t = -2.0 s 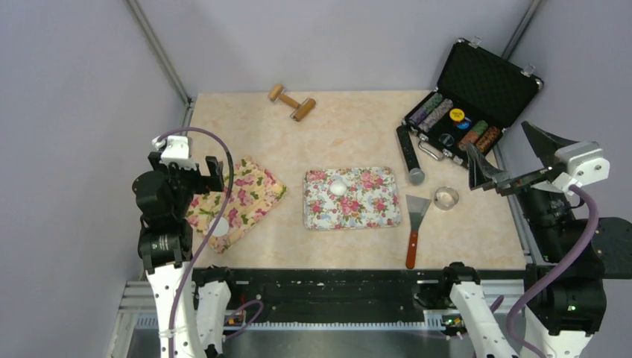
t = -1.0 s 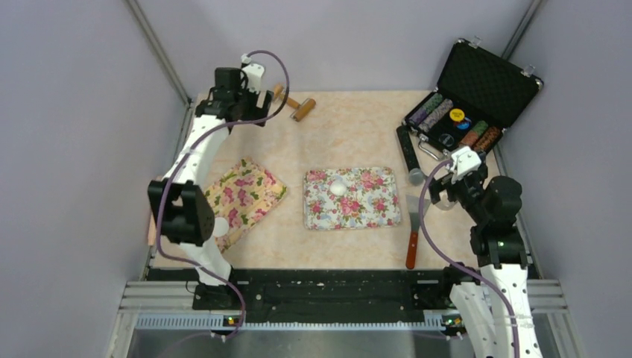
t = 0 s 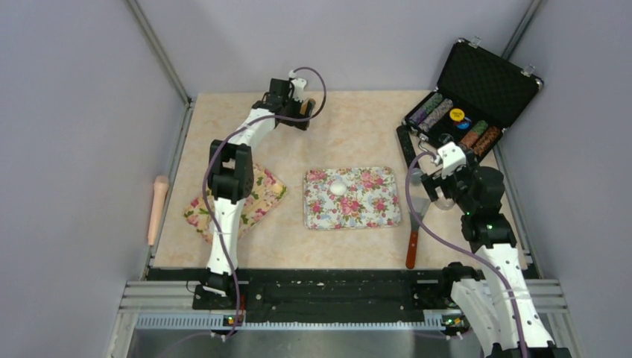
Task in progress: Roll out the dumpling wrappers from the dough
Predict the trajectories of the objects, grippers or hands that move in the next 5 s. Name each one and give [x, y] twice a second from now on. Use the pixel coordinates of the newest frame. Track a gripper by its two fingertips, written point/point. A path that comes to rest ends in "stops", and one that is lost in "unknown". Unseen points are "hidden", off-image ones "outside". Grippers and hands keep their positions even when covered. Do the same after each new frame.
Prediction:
wooden double-ended roller: [294, 102] [298, 101] [302, 103] [304, 104] [310, 107] [328, 117] [331, 136] [343, 148] [364, 147] [356, 137] [353, 133]
robot's left gripper: [287, 118]/[308, 125] [296, 112]/[316, 119] [297, 112]/[318, 119] [299, 117]/[320, 125] [309, 125]/[327, 130] [332, 135]/[340, 138] [321, 159]/[326, 163] [332, 162]/[335, 170] [354, 152]/[356, 162] [307, 129]/[313, 139] [333, 104]/[357, 111]
robot's right gripper: [427, 176]/[456, 160] [427, 176]/[455, 160] [427, 176]/[455, 160] [426, 177]/[454, 161] [426, 177]/[453, 161] [425, 176]/[453, 161] [421, 179]/[448, 163] [418, 180]/[444, 164] stops

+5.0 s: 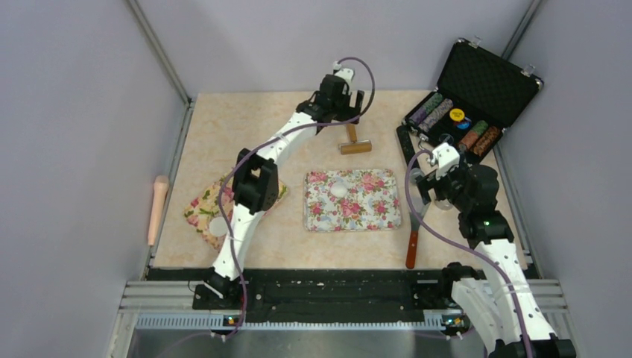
wooden double-ended roller: [353, 133] [353, 133] [353, 133] [355, 134] [361, 137] [361, 136] [360, 170] [365, 180] [368, 184] stops
robot's left gripper: [333, 110]/[357, 115] [335, 132]/[358, 132] [344, 134]/[356, 133] [353, 136]/[358, 136] [361, 132]/[366, 135] [361, 132]/[364, 139] [357, 164]/[360, 171] [364, 171]/[367, 178] [367, 175]/[370, 182] stops
robot's right gripper: [417, 180]/[442, 164] [417, 180]/[443, 163] [416, 180]/[442, 164] [415, 182]/[440, 165] [412, 159]/[438, 145] [421, 124]/[436, 126] [391, 147]/[396, 147] [385, 156]/[391, 157] [373, 169]/[376, 169] [372, 173]/[374, 173] [371, 175]/[371, 175]

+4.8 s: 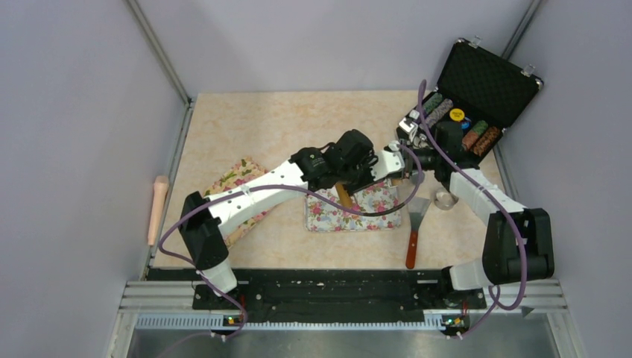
wooden double-ended roller: [367, 187] [370, 186] [373, 178] stops
robot's left gripper: [364, 178]/[367, 185] [365, 177]/[367, 185] [348, 144]/[362, 166] [331, 153]/[344, 173] [346, 165]/[355, 185] [358, 178]/[361, 185] [358, 179]/[360, 185] [352, 172]/[355, 178] stops
robot's right gripper: [371, 175]/[371, 175] [372, 175]/[373, 174] [382, 169]/[384, 167] [384, 170]/[386, 167] [384, 174]/[385, 171] [384, 175]/[385, 172] [383, 179]/[386, 169] [383, 182]/[385, 171] [380, 181]/[382, 172] [379, 177]/[381, 170] [383, 180]/[383, 170]

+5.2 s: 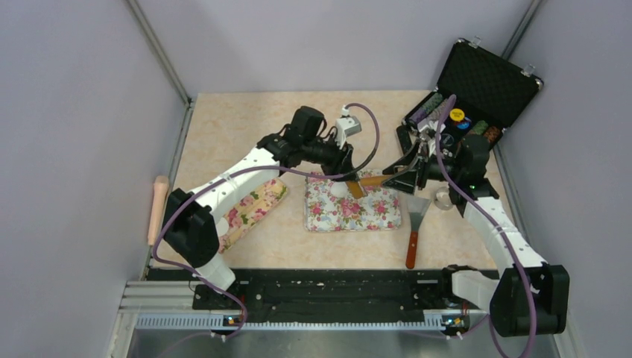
wooden double-ended roller: [375, 181] [370, 181] [370, 179] [371, 175] [361, 172] [362, 188] [354, 186] [355, 185] [357, 191] stops
robot's left gripper: [355, 172]/[358, 178] [352, 173]/[356, 178] [351, 171]/[356, 178] [313, 135]/[331, 153] [295, 164]/[313, 178] [300, 174]/[313, 183] [311, 178]/[311, 178] stops
robot's right gripper: [381, 181]/[382, 171] [375, 184]/[377, 179] [376, 180]/[378, 176] [385, 170]/[390, 165] [375, 174]/[378, 165] [377, 189]/[380, 180] [357, 189]/[358, 180] [354, 180]/[355, 172] [353, 188]/[353, 180] [355, 193]/[354, 185] [356, 195]/[355, 187]

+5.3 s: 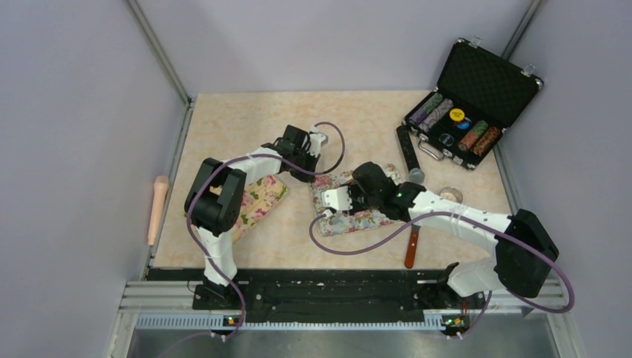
robot's right gripper: [357, 196]/[356, 188] [358, 198]/[356, 190] [358, 199]/[357, 191] [360, 201]/[358, 193] [360, 203]/[359, 194] [361, 204]/[360, 195] [362, 205]/[361, 197] [364, 207]/[362, 199] [367, 211]/[366, 203] [371, 202]/[370, 193] [358, 193]/[358, 184]

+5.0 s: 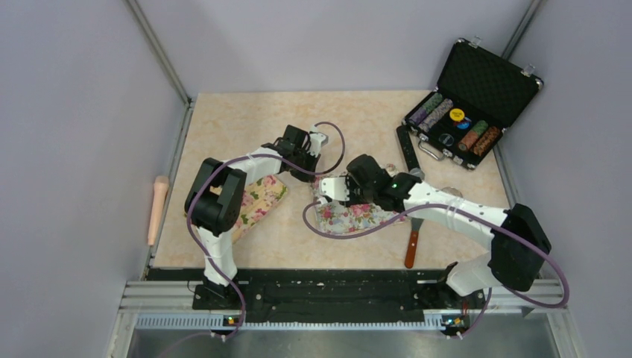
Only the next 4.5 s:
robot's right gripper: [358, 191]/[358, 182] [358, 199]/[357, 190] [359, 203]/[358, 195] [360, 205]/[358, 197] [361, 207]/[359, 199] [365, 216]/[363, 208] [369, 217]/[367, 208] [361, 194]/[361, 186] [356, 195]/[356, 187] [358, 201]/[357, 193]

